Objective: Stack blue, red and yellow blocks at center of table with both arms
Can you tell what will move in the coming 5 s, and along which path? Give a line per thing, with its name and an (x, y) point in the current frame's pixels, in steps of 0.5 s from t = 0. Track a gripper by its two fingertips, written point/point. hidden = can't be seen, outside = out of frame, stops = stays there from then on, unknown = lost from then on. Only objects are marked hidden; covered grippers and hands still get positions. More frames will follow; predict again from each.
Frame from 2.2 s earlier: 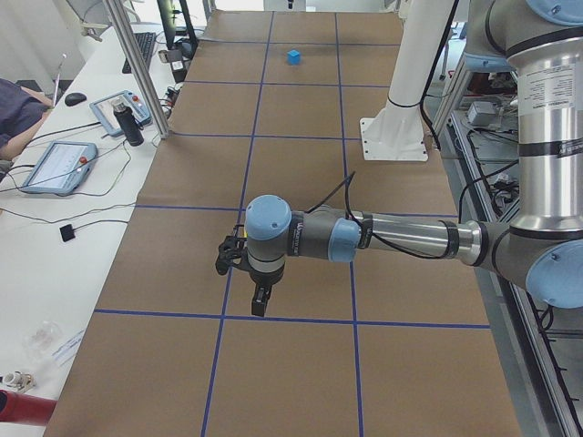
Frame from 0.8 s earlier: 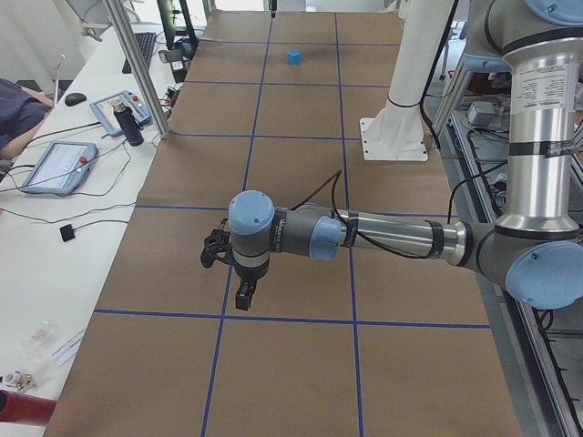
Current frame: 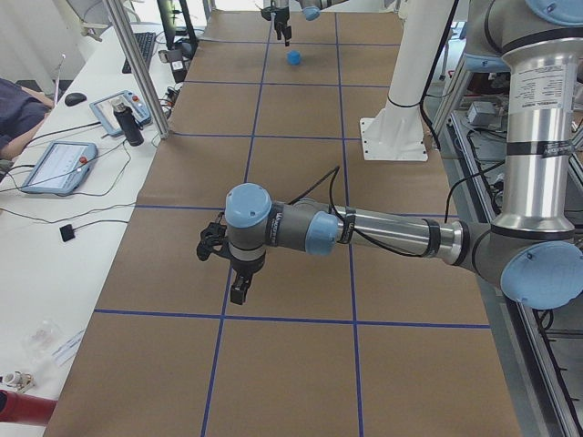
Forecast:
blue block: (293, 57) (293, 57) (293, 57) (285, 57) (275, 57) (265, 56) (264, 81) (265, 109) (267, 127) (270, 131) (271, 133)
robot's right gripper: (288, 47)/(281, 41) (296, 53)/(288, 47) (299, 57)/(292, 52) (298, 59)/(291, 54) (289, 58)/(285, 55) (266, 58)/(263, 53) (259, 89)/(260, 82) (262, 121)/(264, 114) (265, 130)/(267, 123) (269, 133)/(270, 126) (268, 135)/(270, 123)

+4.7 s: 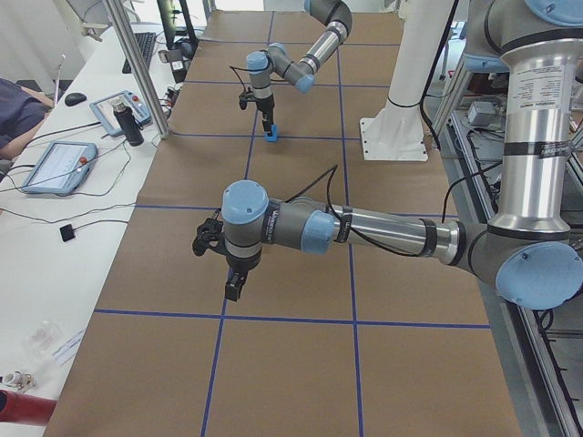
robot's left gripper: (236, 296)/(249, 265) (234, 293)/(247, 263) (235, 252)/(242, 225) (255, 217)/(254, 195) (263, 216)/(258, 196) (263, 219)/(258, 200) (265, 223)/(262, 204) (265, 226)/(263, 207) (264, 227)/(261, 208) stops
robot's right gripper: (270, 135)/(271, 127) (263, 130)/(266, 118) (251, 108)/(255, 98) (246, 91)/(248, 81) stops

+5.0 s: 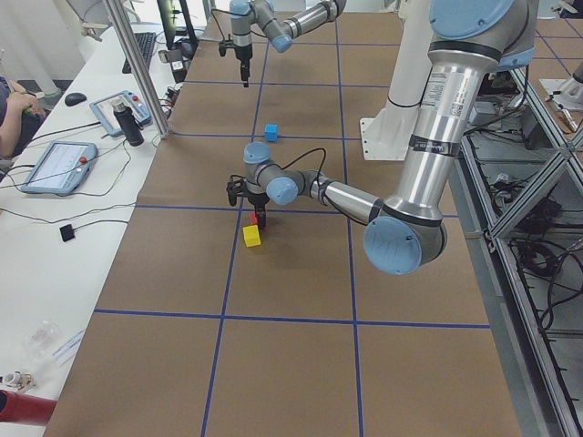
red block: (258, 220) (254, 205) (250, 190) (249, 168) (252, 138) (259, 130) (266, 122) stops
robot's left gripper: (261, 229)/(258, 212) (258, 228)/(257, 214) (252, 214)/(251, 203) (247, 170)/(247, 160) (255, 136)/(257, 127) (264, 128)/(267, 120) (264, 125)/(268, 117) stops
robot's right gripper: (246, 87)/(248, 77) (247, 87)/(248, 78) (247, 87)/(248, 77) (246, 85)/(248, 75) (245, 82)/(247, 72) (244, 70)/(247, 60) (245, 54)/(247, 45) (248, 49)/(249, 41) stops

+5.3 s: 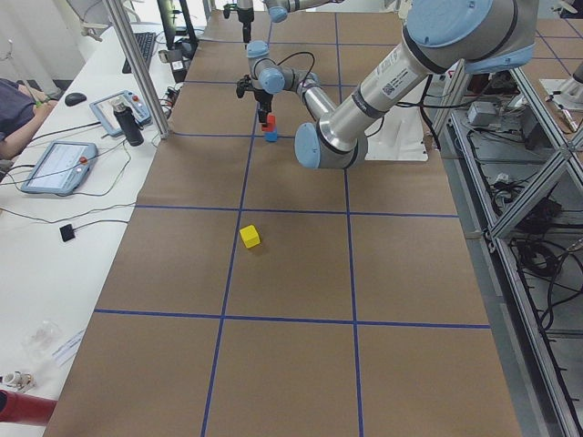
yellow block: (250, 237) (250, 237) (250, 237) (250, 237) (250, 237) (250, 237) (250, 237) (250, 237) (250, 237) (250, 237) (248, 217)
robot's left gripper: (264, 125)/(269, 111) (257, 115)/(261, 100) (240, 166)/(242, 148) (239, 215)/(235, 195) (229, 238)/(222, 218) (236, 241)/(229, 221) (248, 245)/(242, 225) (253, 244)/(247, 224) (255, 245)/(249, 226) (256, 247)/(250, 228) (252, 240)/(249, 229)

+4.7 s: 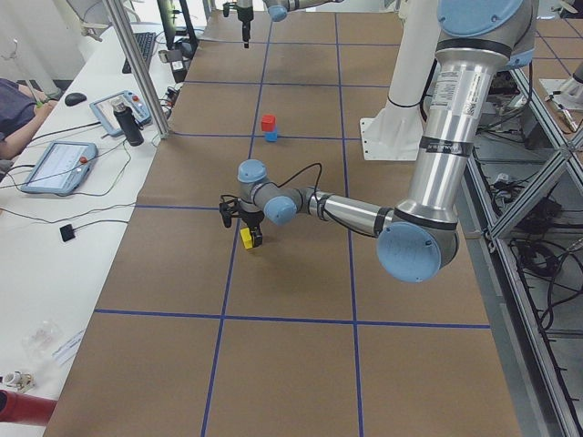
yellow block: (251, 238) (247, 200) (245, 163) (259, 125) (265, 106) (265, 109) (266, 111) stops
robot's left gripper: (255, 246)/(250, 231) (250, 231)/(247, 219) (249, 168)/(249, 158) (270, 124)/(273, 115) (265, 111)/(268, 103) (266, 115)/(269, 107) (268, 117)/(271, 110) stops

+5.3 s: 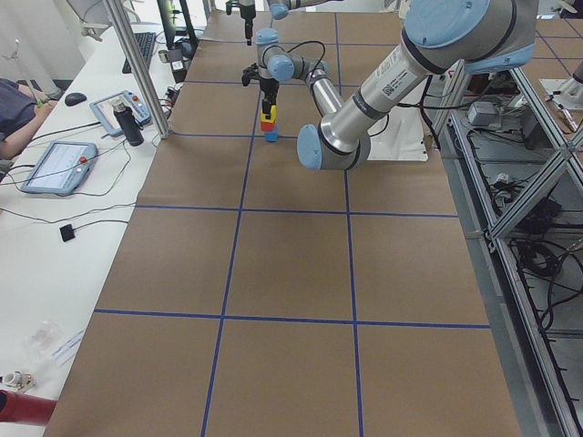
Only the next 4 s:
robot's left gripper: (268, 119)/(273, 108) (262, 115)/(267, 101) (243, 125)/(250, 109) (222, 199)/(234, 179) (210, 273)/(225, 247) (223, 313)/(237, 283) (227, 327)/(241, 296) (228, 321)/(239, 290) (235, 313)/(245, 281)
robot's right gripper: (250, 45)/(251, 37) (250, 44)/(251, 36) (248, 42)/(250, 33) (250, 38)/(252, 28) (261, 21)/(262, 13) (276, 13)/(276, 5) (282, 11)/(283, 3) (281, 5)/outside (281, 4)/outside

